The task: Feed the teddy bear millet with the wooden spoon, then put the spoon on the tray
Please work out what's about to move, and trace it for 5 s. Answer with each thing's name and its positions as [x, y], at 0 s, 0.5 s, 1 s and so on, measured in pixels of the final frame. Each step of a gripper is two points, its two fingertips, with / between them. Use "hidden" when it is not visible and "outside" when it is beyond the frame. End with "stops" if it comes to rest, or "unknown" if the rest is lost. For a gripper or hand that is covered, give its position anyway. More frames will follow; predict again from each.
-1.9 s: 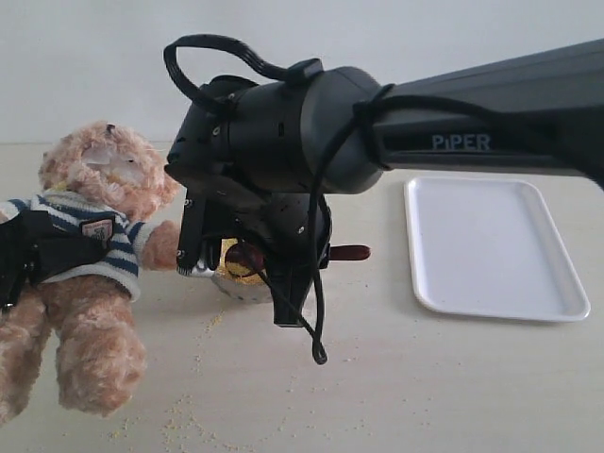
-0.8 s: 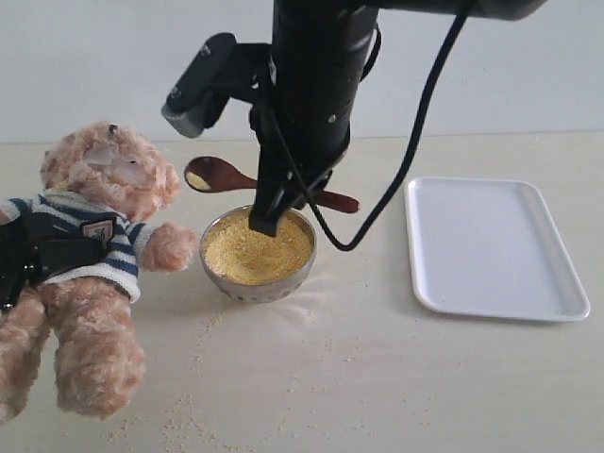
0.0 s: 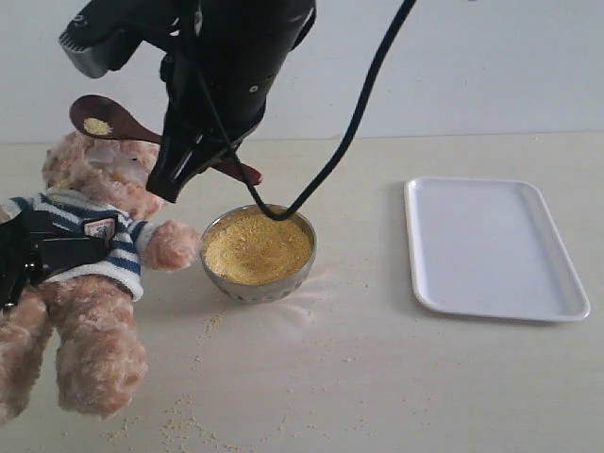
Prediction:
wooden spoon: [160, 141] [188, 158] [190, 151] [191, 152] [184, 150] [177, 146] [185, 147] [187, 149] hidden hidden [526, 157]
teddy bear in striped sweater: [86, 267] [89, 266] [89, 266] [89, 266] [89, 266] [89, 266] [89, 266] [89, 266] [89, 266] [86, 260] [73, 237]
robot's left gripper: [76, 277]/[108, 249] [84, 274]/[113, 244] [85, 274]/[114, 244] [85, 274]/[114, 244] [84, 274]/[114, 245] [84, 274]/[114, 245] [84, 273]/[114, 245] [84, 273]/[114, 245] [84, 273]/[114, 245] [83, 273]/[113, 246] [66, 255]/[89, 223]
robot's right gripper: [194, 167]/[202, 154] [214, 176]/[218, 161] [206, 163]/[207, 147] [220, 160]/[222, 144] [209, 163]/[210, 147] [203, 155]/[205, 139] [220, 161]/[222, 144] [230, 147]/[232, 130] [316, 27]/[327, 10] outside [535, 186]/[550, 178]

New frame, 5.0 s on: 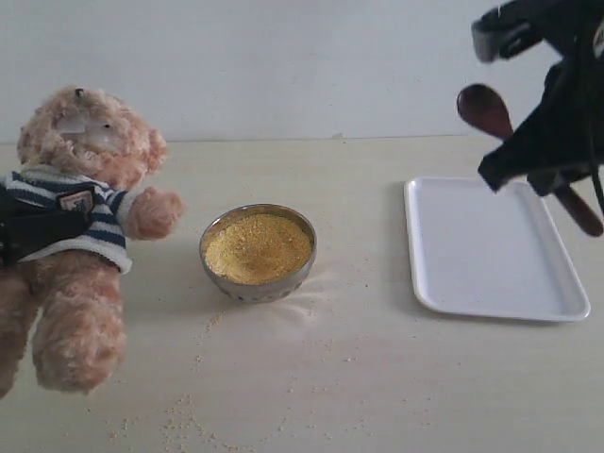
wooden spoon: [526, 157] [507, 181] [488, 205] [482, 206] stops
teddy bear in striped sweater: [73, 237] [77, 251] [80, 264] [82, 268] [82, 268] [86, 269] [98, 277] [116, 292] [121, 297] stops
robot's left gripper: [66, 255]/[89, 223] [48, 259]/[77, 234] [66, 280]/[94, 258] [80, 275]/[104, 252] [79, 274]/[104, 251] [78, 276]/[106, 249] [75, 279]/[109, 245] [70, 278]/[105, 246] [63, 285]/[109, 242] [53, 269]/[89, 223] outside
robot's right gripper: [535, 186]/[550, 178] [492, 261]/[505, 255] [489, 241]/[503, 235] stops

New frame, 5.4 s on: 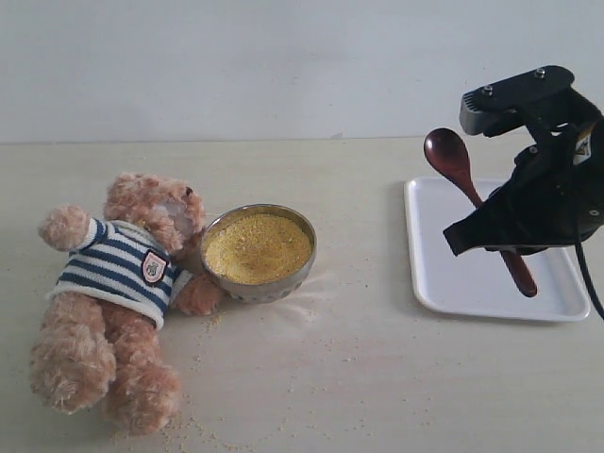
wooden spoon: [479, 209] [477, 206] [479, 226] [477, 222] [475, 220] [475, 221] [474, 220] [474, 218] [475, 219] [477, 221] [485, 204]
robot's right gripper: [484, 240]/[498, 234] [482, 238]/[496, 233] [484, 259]/[498, 253] [482, 254]/[496, 249] [480, 252]/[493, 247] [480, 253]/[493, 248] [481, 254]/[494, 249] [477, 248]/[491, 243] [478, 250]/[492, 245] [480, 255]/[494, 250] [496, 224]/[511, 220]

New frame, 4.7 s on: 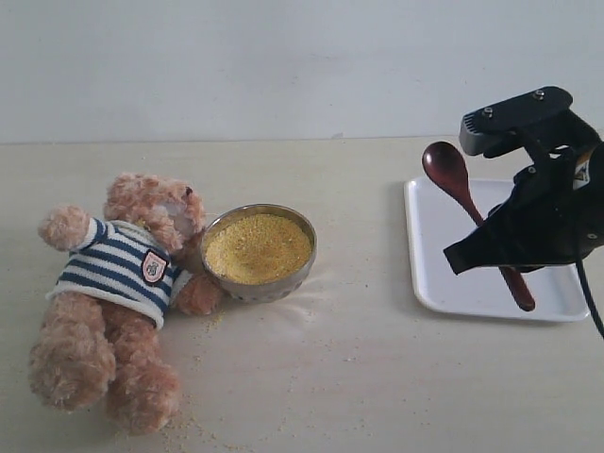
wooden spoon: [478, 222] [490, 190] [497, 201] [493, 233] [489, 233] [488, 242] [486, 255] stops
robot's right gripper: [482, 254]/[496, 249] [492, 197]/[506, 193] [508, 243]/[520, 240] [494, 259]/[506, 256] [490, 253]/[502, 250] [489, 271]/[500, 269] [487, 277]/[501, 274] [498, 202]/[540, 197] outside outside outside

